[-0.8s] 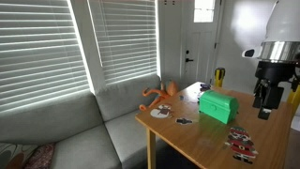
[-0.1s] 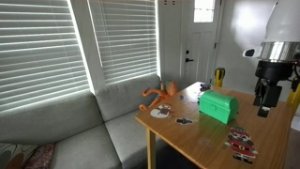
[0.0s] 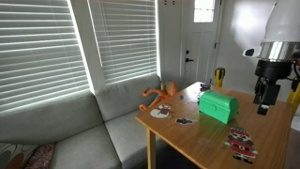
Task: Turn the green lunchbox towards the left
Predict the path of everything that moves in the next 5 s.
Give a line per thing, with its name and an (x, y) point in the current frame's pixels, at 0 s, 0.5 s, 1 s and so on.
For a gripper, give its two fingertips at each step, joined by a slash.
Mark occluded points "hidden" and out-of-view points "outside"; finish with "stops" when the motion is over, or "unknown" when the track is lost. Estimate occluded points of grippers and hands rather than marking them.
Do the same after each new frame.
gripper: (257, 104)/(261, 114) (252, 97)/(255, 105) (243, 93)/(242, 100) (234, 93)/(230, 98) (228, 96)/(222, 101) (227, 98)/(221, 104) (227, 99)/(226, 106) (224, 99)/(231, 108) (221, 100)/(234, 109) (218, 99)/(238, 106) (215, 97)/(237, 103)

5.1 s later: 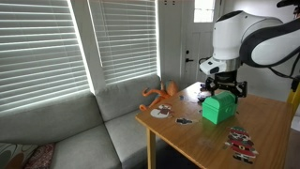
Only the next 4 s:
gripper: (213, 97)/(235, 102) (210, 97)/(231, 102) (210, 97)/(231, 101) (211, 91)/(233, 97) (217, 83)/(239, 90) (222, 76)/(239, 83) (225, 74)/(235, 82) (229, 74)/(230, 79) (233, 73)/(226, 77)

